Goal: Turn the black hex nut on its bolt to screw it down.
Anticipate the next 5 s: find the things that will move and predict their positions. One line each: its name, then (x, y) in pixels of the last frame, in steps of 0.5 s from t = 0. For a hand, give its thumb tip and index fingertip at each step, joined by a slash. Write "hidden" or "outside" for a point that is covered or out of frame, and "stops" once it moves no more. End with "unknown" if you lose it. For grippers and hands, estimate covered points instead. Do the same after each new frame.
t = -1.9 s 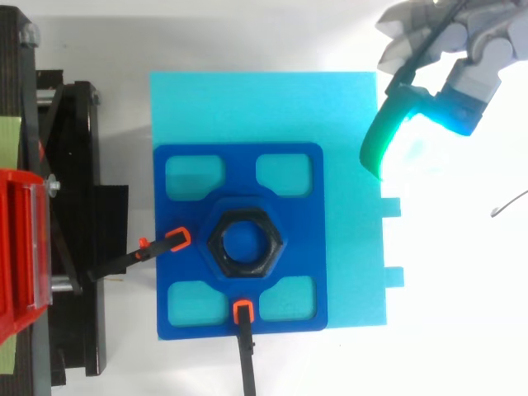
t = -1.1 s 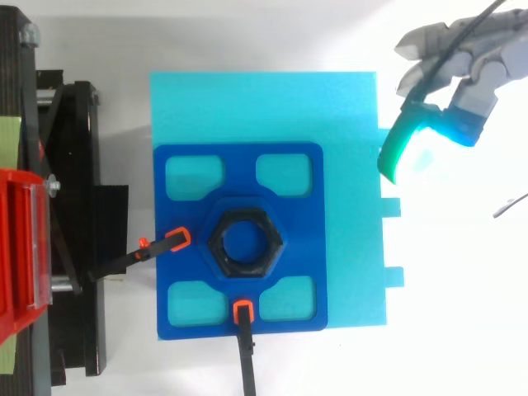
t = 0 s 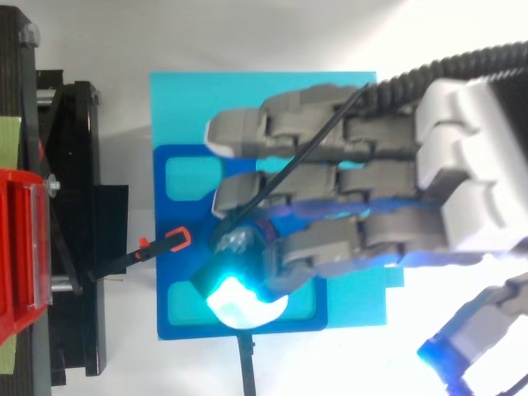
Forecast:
five-fingered robot hand: (404, 394)/(243, 310) (280, 394)/(176, 327) (258, 382)/(163, 308) (244, 363)/(163, 289) (244, 360)/(167, 289) (253, 351)/(181, 283) (260, 336)/(192, 271) (265, 307)/(193, 241) (273, 272)/(194, 205) (277, 298)/(188, 231) (279, 382)/(186, 322)

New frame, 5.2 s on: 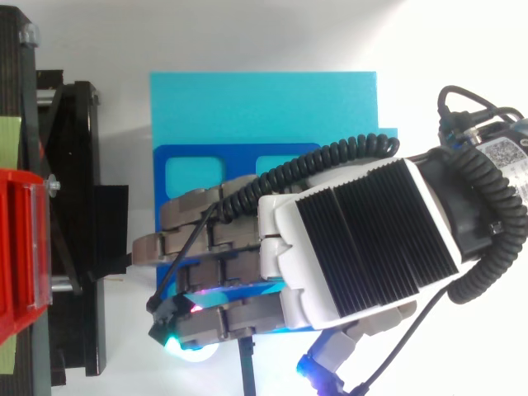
five-fingered robot hand: (280, 394)/(193, 344) (293, 381)/(200, 323) (300, 346)/(208, 289) (301, 334)/(207, 279) (301, 321)/(206, 269) (303, 294)/(210, 238) (310, 277)/(213, 217) (309, 296)/(209, 239) (302, 326)/(202, 274) (295, 357)/(195, 310) (298, 336)/(200, 282)

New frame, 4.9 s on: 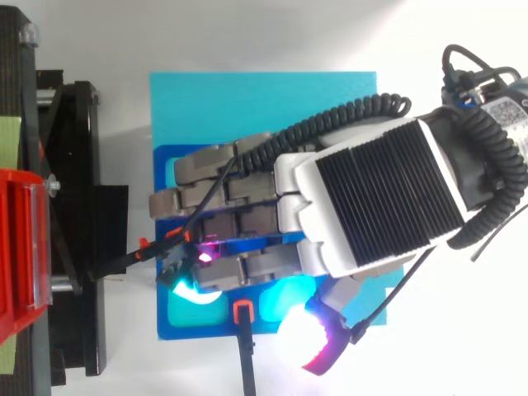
five-fingered robot hand: (298, 342)/(199, 287) (299, 313)/(203, 260) (309, 268)/(219, 208) (302, 300)/(201, 238) (296, 357)/(189, 299) (279, 370)/(183, 323) (276, 369)/(177, 324) (277, 345)/(195, 291) (280, 331)/(200, 278) (298, 314)/(205, 238) (309, 276)/(203, 204)

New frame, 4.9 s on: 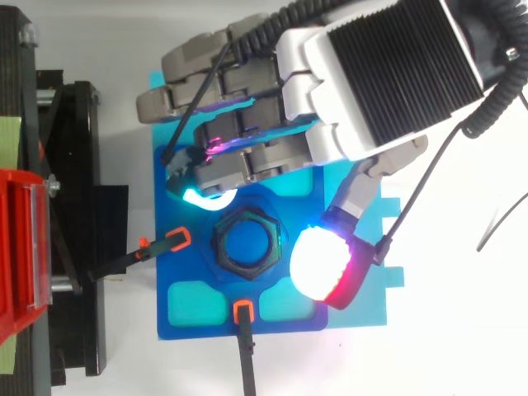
five-fingered robot hand: (316, 271)/(210, 194) (282, 299)/(176, 245) (280, 339)/(175, 296) (283, 334)/(181, 293) (285, 329)/(188, 290) (285, 313)/(195, 273) (292, 301)/(200, 250) (304, 281)/(205, 221) (305, 292)/(199, 232) (284, 327)/(183, 270) (276, 339)/(180, 282)

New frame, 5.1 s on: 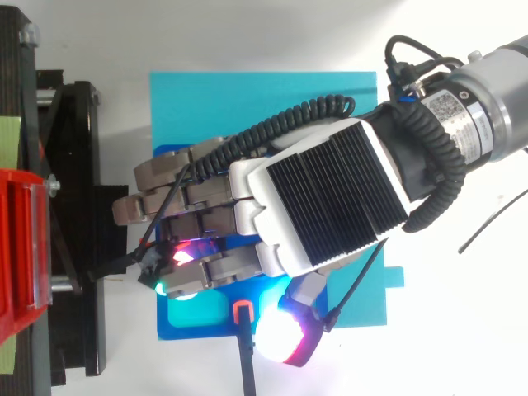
five-fingered robot hand: (276, 341)/(180, 283) (274, 348)/(183, 291) (281, 321)/(194, 264) (291, 287)/(201, 228) (294, 294)/(198, 233) (279, 354)/(178, 287) (279, 365)/(180, 295) (283, 361)/(188, 289) (287, 352)/(193, 279) (289, 327)/(190, 252) (298, 305)/(196, 233)

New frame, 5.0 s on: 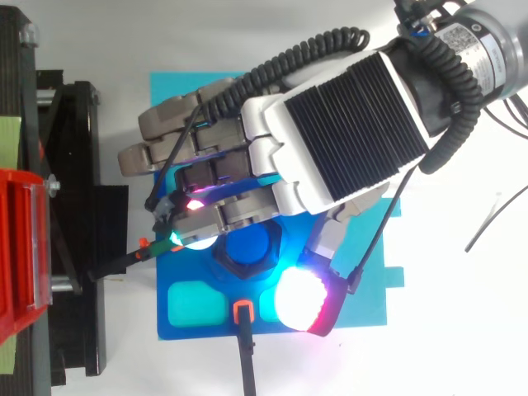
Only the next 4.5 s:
five-fingered robot hand: (298, 305)/(196, 233) (289, 348)/(178, 271) (282, 383)/(171, 302) (286, 370)/(181, 292) (289, 342)/(189, 267) (296, 313)/(196, 239) (306, 286)/(204, 214) (291, 335)/(182, 258) (283, 347)/(180, 278) (277, 347)/(185, 287)

